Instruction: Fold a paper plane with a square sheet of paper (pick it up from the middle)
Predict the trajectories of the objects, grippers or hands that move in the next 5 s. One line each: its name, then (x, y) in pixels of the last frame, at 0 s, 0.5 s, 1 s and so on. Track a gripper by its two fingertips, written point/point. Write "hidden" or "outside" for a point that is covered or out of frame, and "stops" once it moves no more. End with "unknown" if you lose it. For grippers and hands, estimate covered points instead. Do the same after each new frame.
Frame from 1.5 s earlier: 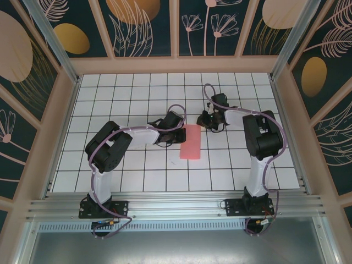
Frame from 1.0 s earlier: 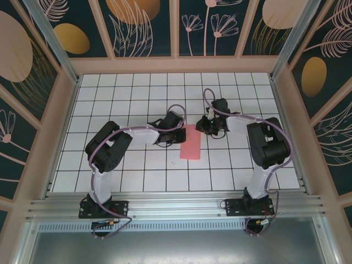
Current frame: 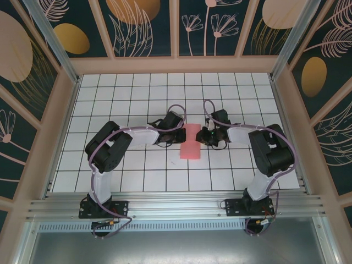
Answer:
robot's left gripper: (183, 139)/(184, 139) (183, 139)/(184, 139) (183, 139)/(184, 139) (183, 139)/(184, 139) (183, 138)/(184, 138) (176, 139)/(183, 138) (175, 149)/(182, 147) (177, 149)/(184, 148) (178, 149)/(185, 147) (173, 140)/(180, 138) (152, 139)/(159, 136)
robot's right gripper: (196, 140)/(198, 141) (195, 147)/(198, 148) (195, 154)/(197, 155) (194, 154)/(196, 155) (196, 156)/(200, 157) (199, 146)/(203, 148) (196, 146)/(200, 148) (195, 146)/(198, 148) (195, 146)/(198, 148) (192, 140)/(199, 139) (184, 159)/(188, 151)

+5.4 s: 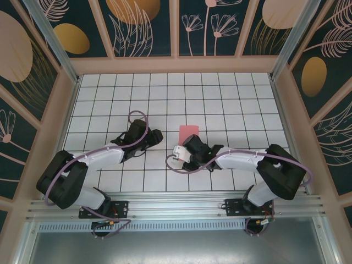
pink folded paper: (188, 144) (188, 142) (188, 138) (188, 136) (188, 136) (188, 137) (188, 135) (189, 132) stops
robot's left gripper: (154, 138)/(160, 135) (154, 138)/(161, 135) (155, 138)/(161, 135) (158, 139)/(165, 136) (168, 142)/(174, 138) (168, 141)/(175, 137) (168, 141)/(174, 137) (168, 140)/(174, 136) (171, 138)/(177, 134) stops
robot's right gripper: (185, 165)/(187, 156) (188, 160)/(190, 152) (189, 155)/(190, 153) (188, 151)/(188, 151) (189, 152)/(189, 151) (187, 158)/(191, 148) (187, 153)/(189, 147) (190, 146)/(190, 146) (191, 145)/(191, 144) (196, 134)/(204, 128) (194, 130)/(202, 131)

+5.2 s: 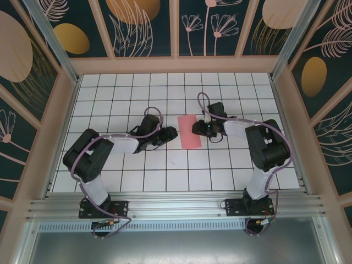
pink folded paper: (190, 132) (189, 132) (188, 132) (187, 132) (187, 132) (187, 132) (185, 134) (185, 134) (184, 134) (183, 134) (179, 138)
robot's left gripper: (170, 138)/(177, 134) (172, 136)/(179, 133) (174, 133)/(181, 130) (176, 133)/(182, 130) (177, 134)/(183, 131) (183, 133)/(183, 133) (179, 137)/(179, 137) (178, 135)/(179, 135) (178, 136)/(179, 136) (176, 138)/(179, 136) (162, 134)/(170, 129)
robot's right gripper: (193, 131)/(199, 132) (192, 131)/(198, 133) (191, 132)/(197, 134) (192, 132)/(197, 134) (192, 132)/(197, 134) (192, 132)/(198, 134) (190, 131)/(193, 132) (177, 147)/(183, 142) (174, 148)/(180, 142) (178, 144)/(178, 144) (171, 144)/(172, 143)

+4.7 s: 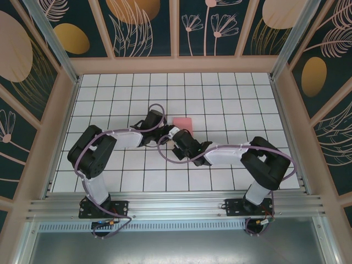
pink folded paper: (183, 135) (177, 141) (174, 146) (174, 147) (175, 146) (175, 146) (176, 146) stops
robot's left gripper: (172, 138)/(179, 134) (155, 132)/(163, 128) (149, 140)/(153, 138) (160, 148)/(161, 148) (166, 158)/(167, 157) (168, 158)/(168, 158) (168, 158)/(169, 158) stops
robot's right gripper: (178, 144)/(178, 144) (169, 146)/(170, 146) (166, 146)/(167, 146) (170, 150)/(171, 150) (171, 151)/(171, 151) (174, 150)/(174, 150) (177, 148)/(177, 148) (176, 150)/(176, 150) (175, 149)/(175, 149) (175, 150)/(175, 150) (177, 146)/(177, 146)

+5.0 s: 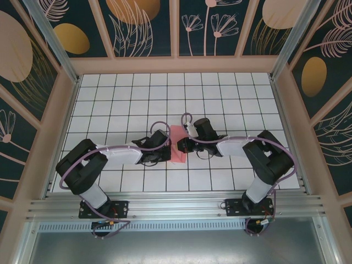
robot's left gripper: (167, 155)/(168, 155) (165, 154)/(166, 154) (165, 153)/(165, 153) (164, 153)/(165, 153) (164, 153)/(165, 153) (164, 153)/(165, 153) (164, 153)/(165, 153) (162, 151)/(165, 151) (169, 140)/(171, 139) (167, 142)/(168, 141) (168, 143)/(169, 142)

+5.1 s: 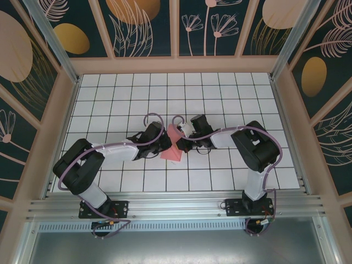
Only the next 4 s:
robot's right gripper: (176, 145)/(176, 145) (176, 145)/(176, 145) (176, 145)/(176, 145) (177, 137)/(179, 135) (173, 149)/(173, 149) (173, 150)/(174, 150) (175, 151)/(175, 151) (177, 155)/(177, 155) (179, 155)/(179, 155)

